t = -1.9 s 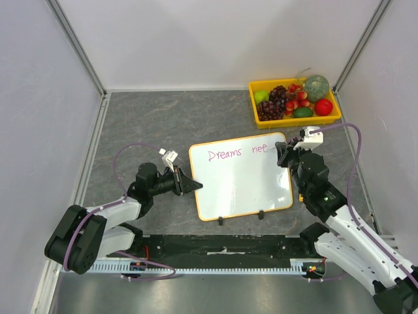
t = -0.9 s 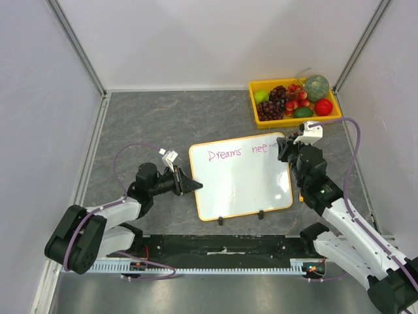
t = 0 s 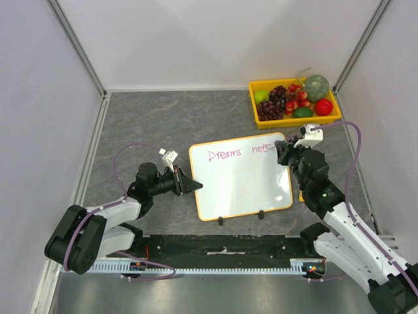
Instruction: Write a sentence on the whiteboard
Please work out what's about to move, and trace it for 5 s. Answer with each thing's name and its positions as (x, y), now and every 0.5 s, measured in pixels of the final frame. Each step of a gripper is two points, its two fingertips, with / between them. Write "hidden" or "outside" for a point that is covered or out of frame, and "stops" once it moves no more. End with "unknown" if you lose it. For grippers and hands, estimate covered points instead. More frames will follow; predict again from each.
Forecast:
magenta whiteboard marker: (283, 143) (284, 145) (285, 142) (286, 135) (285, 136) (285, 138) (285, 141) (288, 144) (292, 145) (295, 147) (292, 151)
robot's right gripper: (279, 141)/(279, 141) (280, 143)/(281, 143) (282, 141)/(282, 141) (281, 133)/(282, 133) (281, 133)/(281, 133) (281, 137)/(281, 137) (281, 140)/(281, 141) (283, 144)/(283, 144) (289, 142)/(289, 142) (289, 147)/(290, 147) (287, 150)/(287, 150)

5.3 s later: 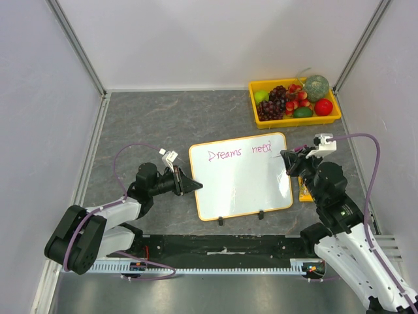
magenta whiteboard marker: (289, 152) (261, 147) (242, 153) (223, 161) (225, 165) (228, 168) (227, 169) (227, 172) (229, 170) (230, 167) (232, 170)
robot's right gripper: (284, 151)/(284, 151) (259, 145)/(259, 145) (220, 165)/(221, 164) (217, 161)/(217, 161) (221, 166)/(221, 166) (224, 167)/(224, 167) (223, 168)/(223, 168) (222, 172)/(222, 172) (225, 171)/(225, 171) (226, 165)/(226, 165) (228, 169)/(228, 169)

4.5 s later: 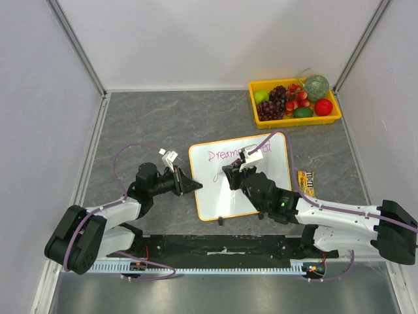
magenta whiteboard marker: (230, 167) (232, 170) (234, 172) (236, 168) (237, 166) (235, 167) (234, 169) (237, 170) (240, 167) stops
robot's right gripper: (226, 165)/(226, 165) (228, 169)/(228, 169) (230, 172)/(230, 172) (232, 167)/(232, 167) (234, 165)/(234, 165) (231, 166)/(232, 166) (230, 169)/(230, 169) (233, 170)/(233, 170) (236, 167)/(236, 167) (235, 162)/(236, 162) (235, 163)/(235, 163)

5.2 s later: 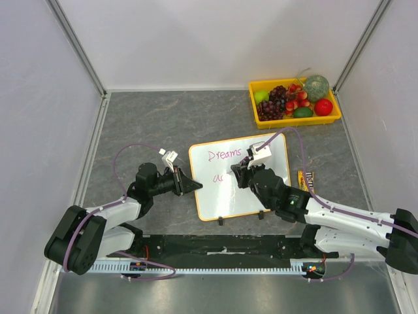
magenta whiteboard marker: (238, 166) (240, 166) (244, 165) (242, 163) (242, 165) (242, 169) (243, 170) (245, 167) (246, 163) (247, 164) (248, 168)
robot's right gripper: (235, 165)/(235, 165) (236, 165)/(236, 165) (241, 164)/(241, 164) (238, 162)/(238, 162) (238, 163)/(238, 163) (238, 168)/(238, 168) (239, 170)/(239, 170) (241, 166)/(241, 166) (243, 162)/(243, 162) (243, 163)/(244, 163) (245, 166)/(245, 166)

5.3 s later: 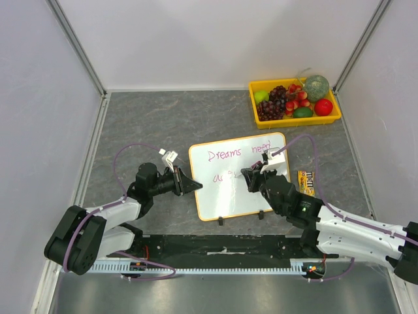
robot's right gripper: (245, 169)/(245, 169) (246, 170)/(246, 170) (244, 162)/(244, 162) (244, 160)/(244, 160) (244, 161)/(244, 161) (248, 161)/(248, 161) (248, 164)/(248, 164) (248, 166)/(248, 166) (250, 169)/(250, 169) (251, 166)/(251, 166) (248, 163)/(248, 163)

